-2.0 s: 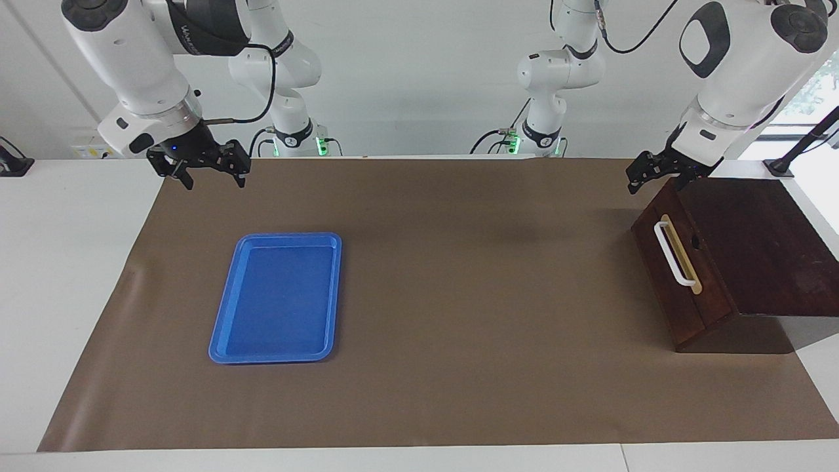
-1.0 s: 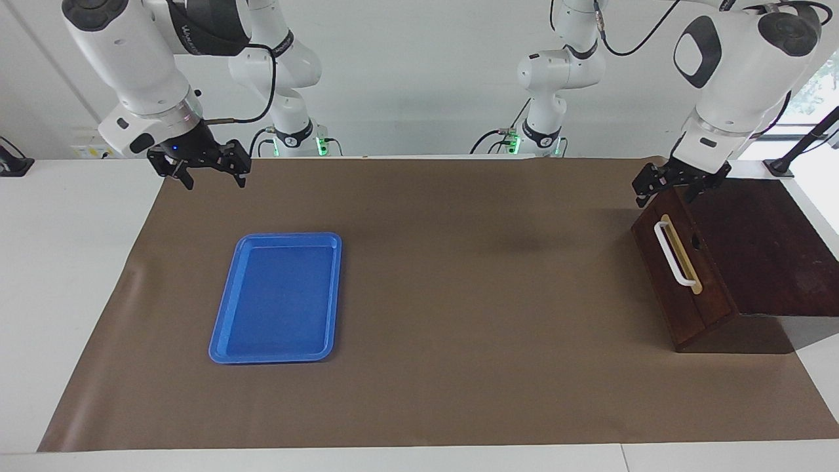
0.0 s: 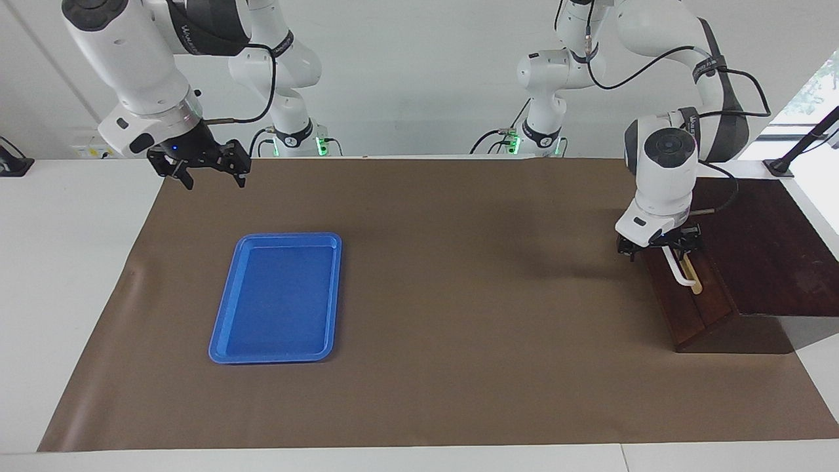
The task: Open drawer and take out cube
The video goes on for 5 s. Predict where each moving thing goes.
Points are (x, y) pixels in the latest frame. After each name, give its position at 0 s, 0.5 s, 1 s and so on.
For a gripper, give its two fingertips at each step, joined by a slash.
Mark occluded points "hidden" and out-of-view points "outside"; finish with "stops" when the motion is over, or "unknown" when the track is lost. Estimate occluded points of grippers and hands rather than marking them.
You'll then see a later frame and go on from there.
wooden drawer with white handle: (713, 256) (713, 256) (689, 256) (660, 256) stops
yellow cube: hidden hidden (691, 251) (662, 250) (661, 250) (661, 250) (661, 250) (660, 250) (660, 250) (649, 247) (616, 237)
robot's left gripper: (636, 258)/(680, 256) (637, 267)/(680, 266) (608, 275)/(651, 271) (580, 276)/(621, 271) (586, 261)/(628, 252) (643, 253)/(669, 226) (698, 271)/(694, 237) (679, 268)/(668, 235) (679, 270)/(664, 239) (681, 263)/(670, 243) (634, 251)/(624, 228)
robot's right gripper: (193, 186)/(241, 184) (193, 186)/(241, 184) (193, 186)/(241, 184) (193, 186)/(241, 184) (192, 186)/(240, 184) (188, 185)/(236, 184) (186, 186)/(232, 189) (244, 202)/(274, 222) (342, 221)/(357, 250) (373, 217)/(383, 249) (395, 241)/(406, 275)

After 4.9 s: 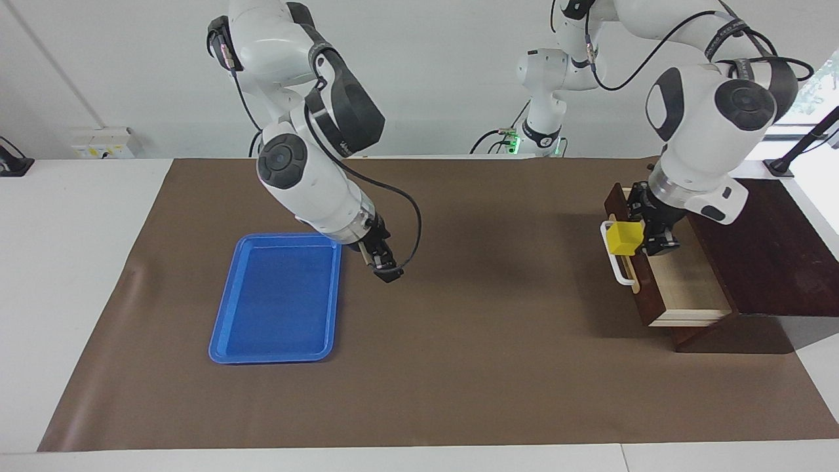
yellow cube: (624, 237) (556, 235) (525, 235) (503, 236) (486, 236) (483, 237) stops
robot's left gripper: (645, 251)/(636, 229) (575, 245)/(563, 224) (543, 245)/(531, 225) (518, 245)/(506, 226) (504, 246)/(492, 227) (502, 247)/(490, 229) (502, 248)/(489, 230) (502, 250)/(489, 232) (500, 249)/(487, 231) (499, 249)/(486, 230) (543, 262)/(523, 230)
robot's right gripper: (388, 240)/(399, 274) (426, 239)/(431, 275) (433, 245)/(437, 281) (438, 245)/(444, 281) (455, 240)/(466, 274) (455, 239)/(469, 269) (457, 234)/(471, 265) (468, 225)/(482, 256) (472, 227)/(484, 254) (474, 233)/(482, 253) (472, 234)/(480, 254)

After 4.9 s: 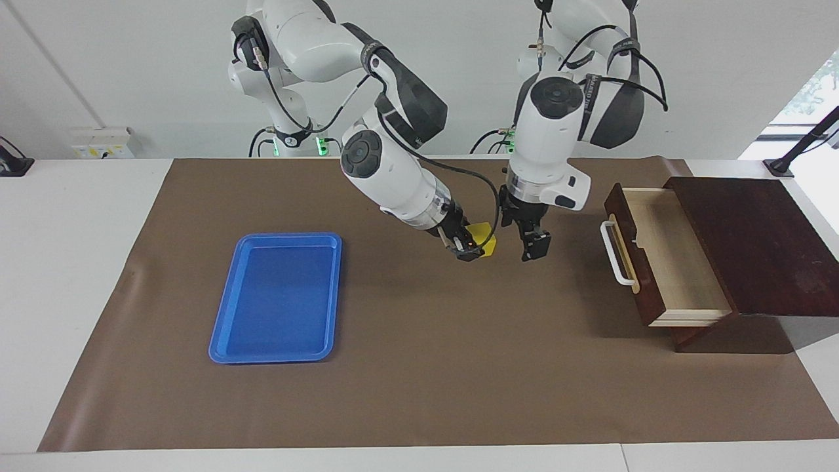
wooden drawer with white handle: (659, 256) (660, 256) (670, 256) (691, 256) (713, 256) stops
yellow cube: (480, 239) (477, 240) (409, 261) (343, 279) (294, 290) (286, 286) stops
robot's left gripper: (524, 257)/(506, 228) (584, 271)/(569, 236) (640, 275)/(628, 240) (690, 272)/(679, 239) (692, 268)/(684, 235) (669, 216)/(686, 191) (646, 189)/(682, 177) (626, 190)/(666, 183) stops
robot's right gripper: (472, 234)/(480, 254) (469, 236)/(477, 256) (413, 250)/(418, 271) (309, 286)/(309, 309) (295, 281)/(292, 302) (285, 278)/(281, 298) (283, 278)/(280, 297) (281, 270)/(279, 298) (266, 246)/(269, 276) (247, 205)/(266, 226) (224, 181)/(259, 187)

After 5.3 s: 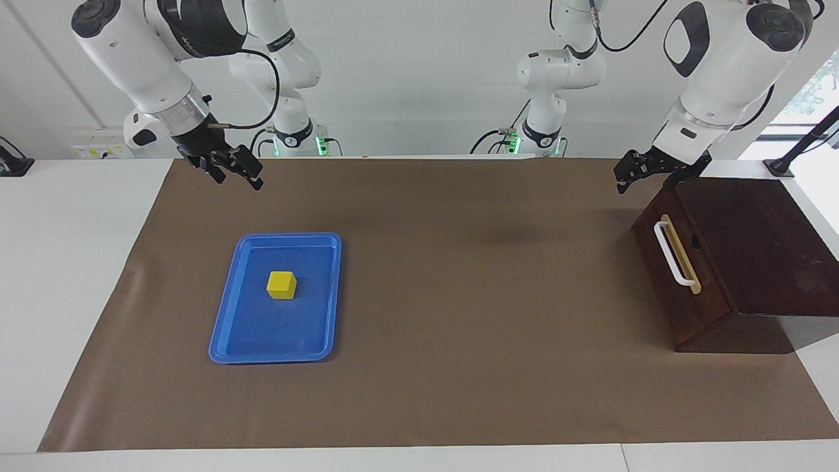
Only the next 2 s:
robot's right gripper: (216, 184)/(254, 187) (219, 187)/(264, 188) (214, 190)/(259, 192) (204, 190)/(250, 193) (197, 189)/(242, 192)

